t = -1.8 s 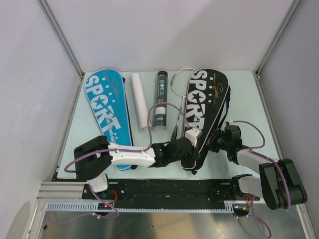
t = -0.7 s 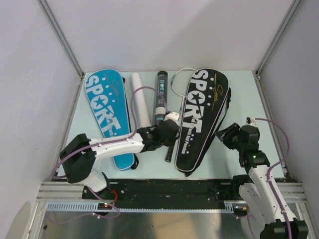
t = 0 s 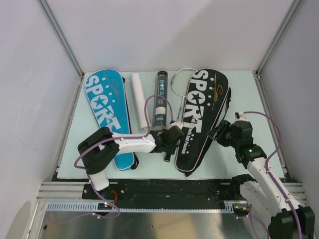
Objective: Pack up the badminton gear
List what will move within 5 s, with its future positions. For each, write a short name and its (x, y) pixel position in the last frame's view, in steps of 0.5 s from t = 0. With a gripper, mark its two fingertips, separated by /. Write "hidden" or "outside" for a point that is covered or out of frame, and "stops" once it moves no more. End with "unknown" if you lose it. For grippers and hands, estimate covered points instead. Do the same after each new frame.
black racket bag: (203, 114) (204, 115) (203, 114) (202, 114) (203, 114) (206, 114) (208, 117) (208, 118) (209, 118) (210, 118) (210, 115)
white badminton racket: (180, 108) (184, 111) (182, 111) (179, 111) (179, 110) (179, 105) (180, 96) (200, 89) (226, 102) (236, 122) (241, 128)
robot's left gripper: (169, 147)/(173, 149) (168, 150)/(170, 151) (166, 151)/(168, 151) (166, 151)/(168, 151) (168, 150)/(170, 150) (168, 146)/(174, 147) (168, 138)/(179, 141) (165, 135)/(177, 140) (180, 146)/(191, 155) (193, 156)/(202, 166) (200, 155)/(202, 157)
robot's right gripper: (208, 133)/(213, 136) (191, 134)/(198, 137) (180, 130)/(186, 134) (173, 125)/(178, 129) (172, 126)/(172, 126) (173, 122)/(173, 122) (172, 114)/(172, 114) (189, 107)/(189, 107) (221, 130)/(221, 130) (229, 147)/(229, 147) (230, 146)/(230, 146)

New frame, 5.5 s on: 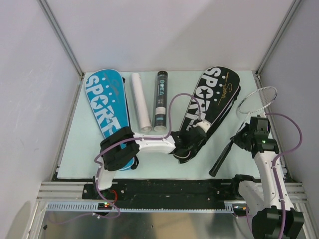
black racket bag: (210, 109) (211, 108) (212, 107) (212, 107) (211, 107) (210, 108) (209, 110) (208, 111) (207, 111) (206, 114) (206, 116)
white badminton racket: (243, 124) (239, 128) (234, 131) (227, 132) (219, 130) (215, 123) hidden hidden hidden hidden hidden
robot's left gripper: (195, 142)/(195, 142) (199, 135)/(199, 135) (199, 135)/(199, 135) (201, 134)/(201, 134) (201, 135)/(201, 135) (201, 139)/(201, 139) (203, 141)/(203, 141) (203, 142)/(203, 142) (200, 143)/(200, 143) (199, 149)/(201, 150) (191, 153)/(194, 154)
robot's right gripper: (232, 139)/(232, 139) (228, 147)/(228, 147) (225, 147)/(225, 147) (218, 147)/(218, 147) (213, 145)/(213, 145) (211, 135)/(211, 135) (210, 126)/(210, 126) (203, 122)/(203, 122) (199, 122)/(200, 122) (210, 120)/(215, 128) (213, 131)/(220, 139)

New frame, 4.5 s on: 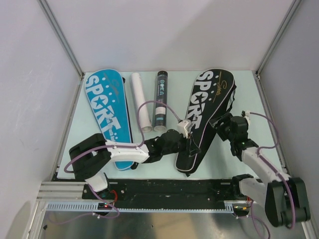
black racket bag: (206, 114) (206, 116) (206, 116) (206, 116) (207, 116) (207, 113) (206, 112) (206, 111) (201, 105) (197, 102) (195, 102)
robot's left gripper: (199, 149)/(201, 150) (190, 153)/(193, 155) (187, 158)/(190, 159) (177, 149)/(182, 152) (165, 140)/(172, 146) (164, 154)/(169, 166) (169, 151)/(174, 164) (174, 152)/(176, 158) (165, 142)/(169, 145) (159, 139)/(162, 142) (158, 140)/(162, 143)
robot's right gripper: (210, 121)/(216, 128) (213, 131)/(220, 140) (204, 133)/(212, 140) (207, 134)/(207, 134) (208, 130)/(208, 130) (206, 122)/(206, 122) (206, 122)/(206, 122) (205, 122)/(205, 123) (211, 109)/(217, 112) (224, 104)/(230, 108) (219, 98)/(225, 102)

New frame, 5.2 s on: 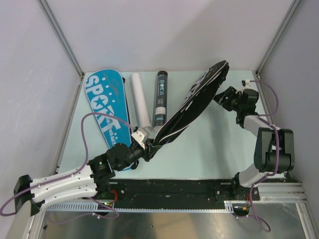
robot's right gripper: (213, 97)/(218, 101) (203, 100)/(207, 104) (198, 110)/(203, 113) (197, 114)/(198, 114) (205, 99)/(205, 99) (199, 78)/(199, 78) (183, 74)/(184, 75) (199, 76)/(208, 77) (225, 78)/(234, 75) (230, 90)/(236, 85) (231, 85)/(237, 80)

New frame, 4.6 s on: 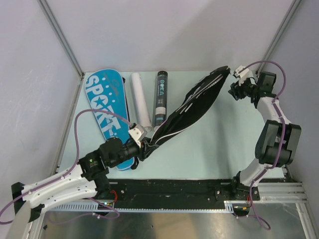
robot's right gripper: (229, 91)/(236, 85) (230, 84)/(236, 79) (227, 79)/(231, 74) (228, 78)/(228, 78) (225, 79)/(225, 79) (230, 82)/(231, 82) (233, 84)/(238, 82) (231, 81)/(234, 79) (228, 73)/(231, 70) (226, 72)/(229, 69) (227, 73)/(229, 71)

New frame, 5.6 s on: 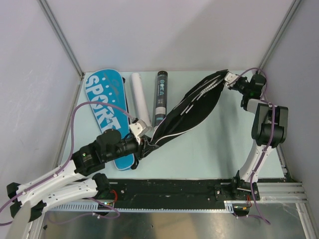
robot's left gripper: (156, 141)/(158, 145) (154, 141)/(157, 145) (151, 137)/(153, 140) (147, 131)/(149, 133) (146, 128)/(148, 130) (147, 128)/(148, 130) (147, 131)/(149, 132) (149, 131)/(150, 133) stops
robot's right gripper: (228, 75)/(228, 75) (230, 76)/(230, 76) (236, 76)/(236, 76) (237, 75)/(237, 75) (235, 75)/(239, 71) (243, 74)/(248, 76) (243, 77)/(244, 81) (234, 76)/(234, 79) (237, 72)/(236, 75) (237, 72)/(237, 74) (237, 72)/(237, 72)

